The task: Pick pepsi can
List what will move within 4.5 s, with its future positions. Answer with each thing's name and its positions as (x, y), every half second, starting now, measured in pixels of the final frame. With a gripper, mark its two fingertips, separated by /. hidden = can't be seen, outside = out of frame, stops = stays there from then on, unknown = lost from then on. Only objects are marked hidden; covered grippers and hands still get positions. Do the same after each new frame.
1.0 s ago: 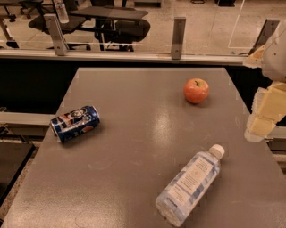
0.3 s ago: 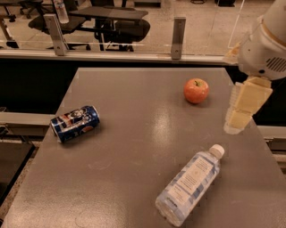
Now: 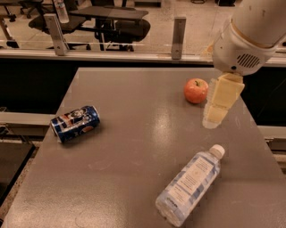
blue Pepsi can: (75, 124) (75, 124) (75, 124) (75, 124) (75, 124) (75, 124) (75, 124) (75, 124) (74, 122) (77, 109)
robot gripper with yellow fingers: (210, 126)/(210, 100) (175, 122)/(174, 97) (144, 121)/(141, 98) (125, 127)/(120, 103) (106, 133)/(98, 109) (98, 138)/(88, 113) (93, 142)/(81, 117) (88, 137)/(77, 117) (84, 132)/(75, 116) (89, 117)/(79, 102)

